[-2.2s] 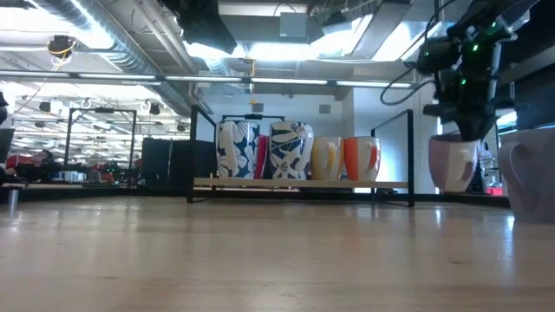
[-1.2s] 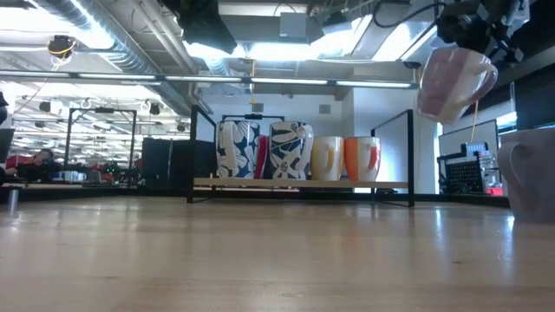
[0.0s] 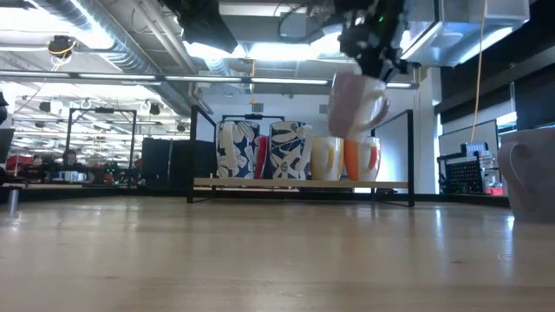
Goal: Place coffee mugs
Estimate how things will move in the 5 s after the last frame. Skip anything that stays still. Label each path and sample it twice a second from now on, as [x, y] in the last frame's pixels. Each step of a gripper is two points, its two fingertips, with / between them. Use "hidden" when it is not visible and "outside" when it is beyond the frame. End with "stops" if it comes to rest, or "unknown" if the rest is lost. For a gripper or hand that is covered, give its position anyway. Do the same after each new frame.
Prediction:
purple and white mug: [356, 107] [345, 133] [331, 145] [323, 143] [324, 147] [329, 153] [324, 153] [324, 153] [323, 153] [318, 153] [318, 153]
blue and white daisy mug: [291, 151] [291, 151] [288, 151] [279, 151] stops
robot's left gripper: [234, 51]/[236, 47] [234, 51]/[236, 47] [234, 51]/[236, 47] [234, 51]/[236, 47] [234, 52]/[236, 47] [234, 51]/[236, 47] [234, 52]/[236, 47] [234, 52]/[236, 47] [234, 52]/[236, 48] [234, 52]/[236, 48] [244, 42]/[245, 35]
robot's right gripper: [367, 101]/[367, 101] [359, 129]/[359, 129] [344, 136]/[344, 137] [335, 134]/[335, 135] [342, 136]/[342, 136] [338, 138]/[342, 139] [332, 132]/[338, 134] [361, 117]/[365, 117] [347, 140]/[351, 141] [357, 121]/[361, 123] [416, 61]/[421, 69]

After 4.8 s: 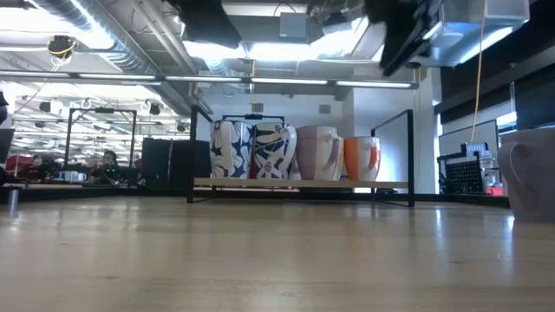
gray-purple faceted mug: [541, 175] [541, 175] [541, 175] [541, 175] [541, 175] [541, 175] [538, 174] [522, 173] [497, 174] [477, 174] [478, 174]
robot's left gripper: [238, 46]/[240, 41] [255, 43]/[256, 35] [263, 37]/[266, 26] [239, 44]/[240, 32] [228, 45]/[226, 34] stops
robot's right gripper: [381, 72]/[385, 77] [475, 46]/[479, 59] outside/[551, 56] outside outside [550, 142]/outside [542, 150]/[551, 150] [523, 145]/[523, 146] [470, 138]/[470, 138] [462, 155]/[461, 155] [459, 113]/[453, 120]

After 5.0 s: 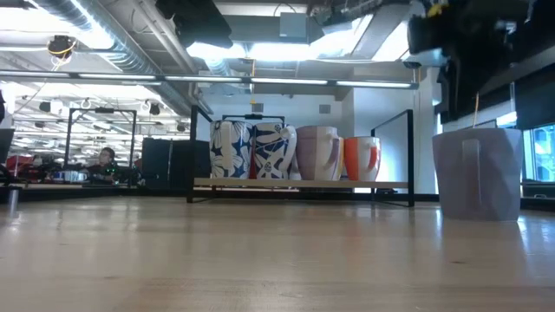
gray-purple faceted mug: [478, 174] [478, 174] [478, 174] [479, 173] [481, 172] [401, 112] [369, 112] [369, 140] [364, 154] [362, 154] [367, 154]
robot's right gripper: [459, 113]/[453, 120] [483, 92]/[467, 104] [496, 114]/[477, 123] [499, 144]/[480, 147] [500, 160]/[498, 160] [407, 77]/[406, 77] [387, 104]/[387, 104] [384, 130]/[383, 130] [380, 146]/[379, 146] [377, 145]/[376, 145] [383, 138]/[374, 137]

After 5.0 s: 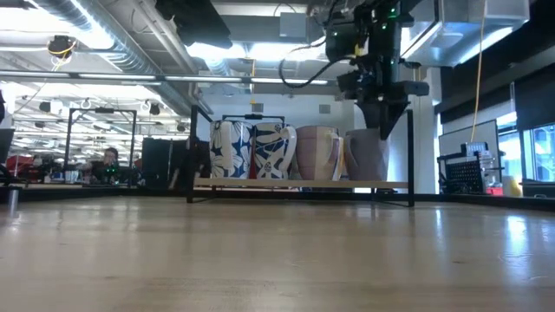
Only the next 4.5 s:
robot's left gripper: [231, 47]/[228, 37] [231, 47]/[228, 38] [221, 10]/[218, 3] outside [181, 5]/[180, 3] [165, 39]/[164, 36] [150, 44]/[148, 41] [143, 63]/[142, 61] [146, 75]/[144, 73] [147, 76]/[145, 74]
robot's right gripper: [383, 138]/[374, 137] [379, 109]/[371, 108] [353, 12]/[349, 24] outside outside [423, 12]/[421, 16] [437, 41]/[434, 44] [429, 83]/[428, 86] stops

